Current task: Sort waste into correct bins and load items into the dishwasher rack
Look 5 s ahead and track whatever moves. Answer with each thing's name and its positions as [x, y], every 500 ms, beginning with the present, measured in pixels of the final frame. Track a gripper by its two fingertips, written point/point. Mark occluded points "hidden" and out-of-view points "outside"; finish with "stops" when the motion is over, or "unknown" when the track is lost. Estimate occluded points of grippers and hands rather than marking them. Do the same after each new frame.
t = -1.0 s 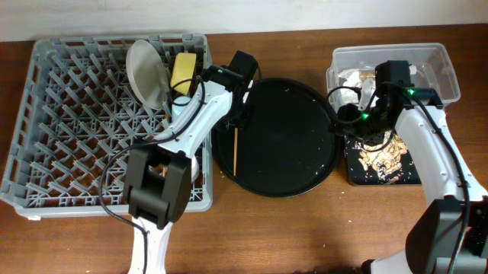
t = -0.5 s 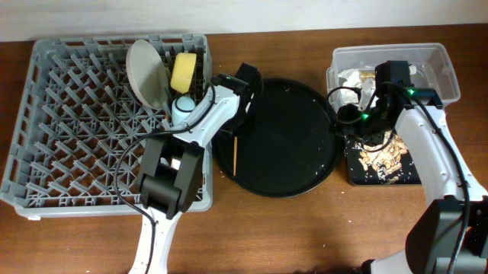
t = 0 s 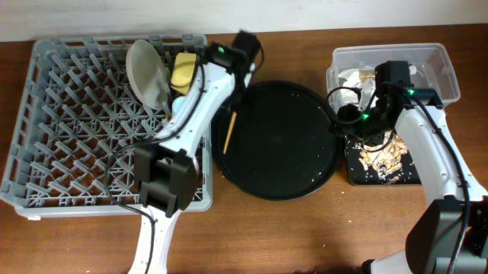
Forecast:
wooden chopstick: [231, 127] [169, 125] [160, 134] [165, 137] stops
robot's left gripper: [237, 110]/[237, 110] [158, 85]/[158, 85] [139, 109]/[163, 108] [112, 76]/[159, 74] [115, 76]/[162, 74] [115, 76]/[162, 74] [116, 76]/[162, 74] [116, 76]/[162, 74] [113, 75]/[160, 73] [98, 99]/[147, 99] [116, 167]/[160, 166]
robot's right gripper: [330, 130]/[348, 136] [330, 129]/[348, 135] [330, 128]/[348, 134] [353, 117]/[378, 120] [381, 159]/[432, 160] [346, 160]/[389, 149] [332, 170]/[370, 159] [337, 168]/[376, 161] stops

